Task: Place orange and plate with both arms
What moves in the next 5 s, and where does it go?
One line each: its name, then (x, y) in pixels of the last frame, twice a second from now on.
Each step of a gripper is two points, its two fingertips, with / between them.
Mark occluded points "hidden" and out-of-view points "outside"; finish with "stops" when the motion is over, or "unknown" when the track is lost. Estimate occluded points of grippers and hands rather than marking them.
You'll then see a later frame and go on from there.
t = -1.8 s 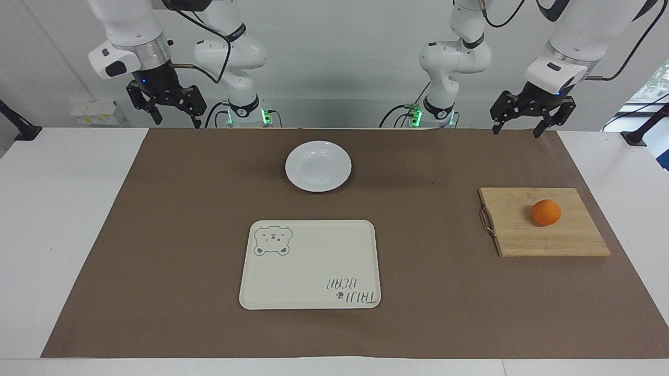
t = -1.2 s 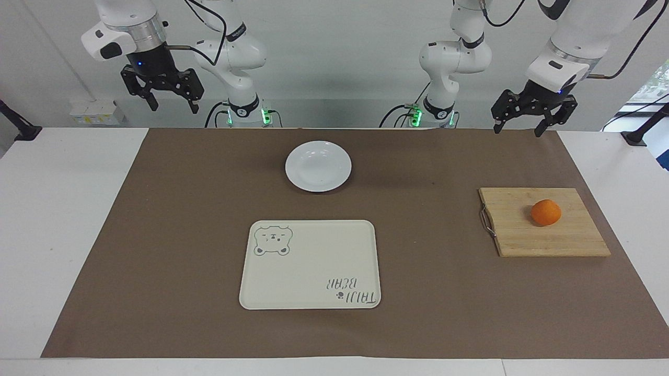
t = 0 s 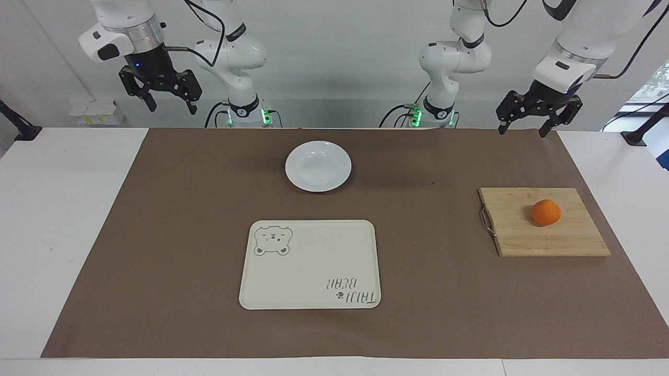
orange: (546, 213) (546, 213) (546, 213) (546, 213) (546, 213) (547, 214) (549, 213) (541, 213) (487, 212) (403, 196) (345, 170)
robot's left gripper: (504, 132)/(541, 134) (508, 134)/(545, 137) (513, 139)/(550, 142) (530, 164)/(564, 167) (541, 191)/(573, 193) (541, 218)/(571, 221) (537, 219)/(565, 221) (536, 218)/(559, 220) (471, 218)/(495, 222) (389, 203)/(411, 209) (327, 171)/(347, 178)
robot's right gripper: (155, 109)/(192, 112) (154, 109)/(191, 112) (155, 110)/(192, 113) (168, 119)/(204, 119) (196, 139)/(228, 136) (230, 163)/(256, 154) (260, 169)/(279, 159) (271, 168)/(286, 159) (280, 168)/(295, 159) (283, 167)/(297, 159) (288, 166)/(297, 161)

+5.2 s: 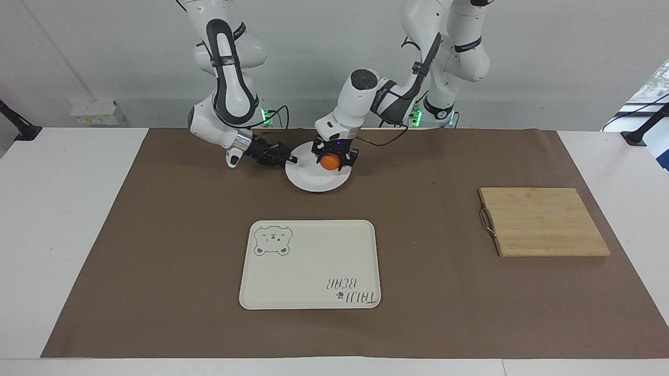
orange: (330, 161) (320, 161) (316, 162) (316, 160) (320, 161) (325, 164) (330, 172) (319, 199) (316, 242) (322, 248) (333, 249)
white plate: (318, 166) (318, 166) (318, 166) (319, 166) (321, 168) (325, 172) (329, 180) (321, 209) (316, 251) (320, 258) (317, 253)
robot's left gripper: (316, 163)/(336, 170) (306, 163)/(325, 170) (303, 162)/(327, 171) (335, 176)/(362, 182) (400, 188)/(429, 193) (463, 157)/(495, 163) (493, 140)/(532, 145) (495, 144)/(534, 150) (498, 141)/(536, 146) stops
robot's right gripper: (288, 166)/(296, 162) (288, 166)/(296, 162) (290, 166)/(296, 163) (292, 165)/(294, 164) (294, 165)/(295, 165) (297, 167)/(297, 167) (299, 171)/(300, 171) (290, 196)/(291, 196) (280, 240)/(281, 240) (286, 251)/(287, 251) (284, 248)/(285, 247)

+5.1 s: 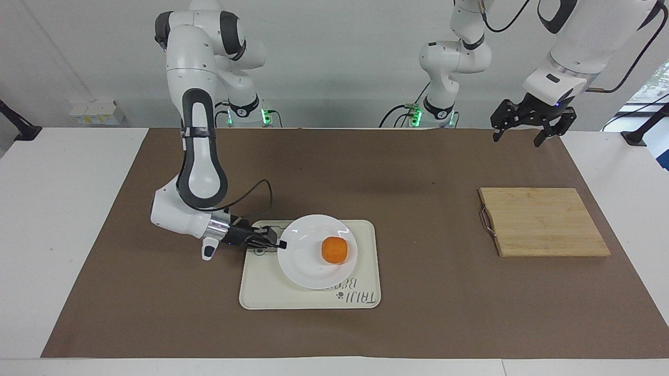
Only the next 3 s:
robot's right gripper: (284, 247)/(285, 246) (279, 246)/(283, 244) (249, 243)/(269, 236) (194, 225)/(226, 222) (160, 193)/(197, 194) (148, 146)/(184, 149) (149, 115)/(185, 118)

